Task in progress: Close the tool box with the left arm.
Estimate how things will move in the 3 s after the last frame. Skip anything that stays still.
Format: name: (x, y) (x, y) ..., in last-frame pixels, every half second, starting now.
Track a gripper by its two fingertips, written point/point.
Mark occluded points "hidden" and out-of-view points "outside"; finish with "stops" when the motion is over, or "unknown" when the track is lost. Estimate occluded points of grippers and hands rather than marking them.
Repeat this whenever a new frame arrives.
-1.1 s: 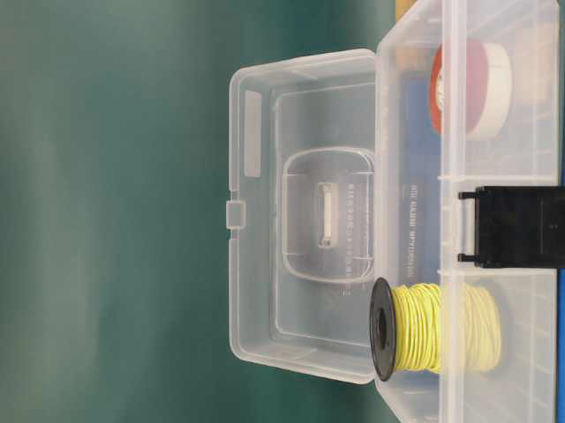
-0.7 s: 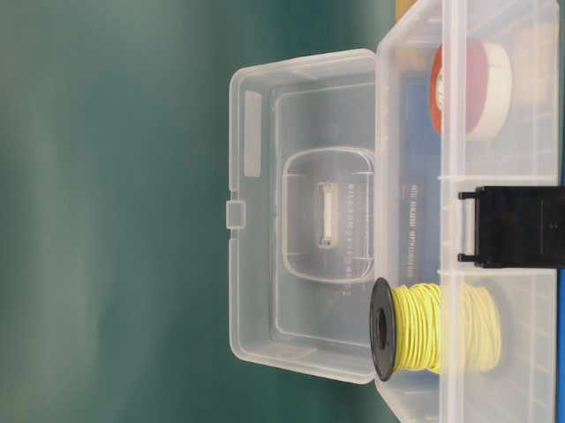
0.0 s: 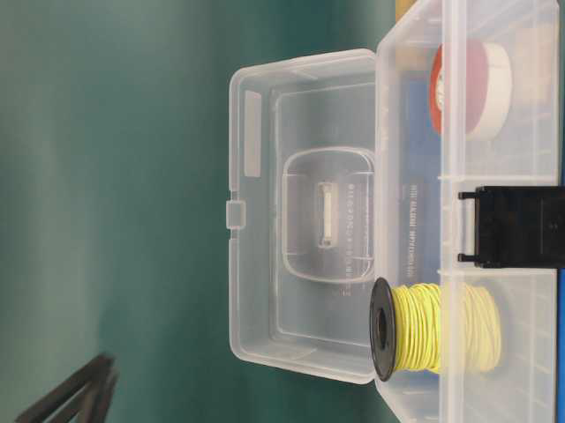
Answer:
clear plastic tool box lid: (303, 216) (303, 216) (303, 216) (292, 216) (293, 216) (339, 214) (375, 211)
black robot gripper: (112, 357)/(117, 372) (193, 272)/(186, 296) (257, 260)/(250, 269) (230, 269)/(222, 277) (205, 286)/(196, 298) (188, 331)/(179, 365) (175, 367)/(166, 418)

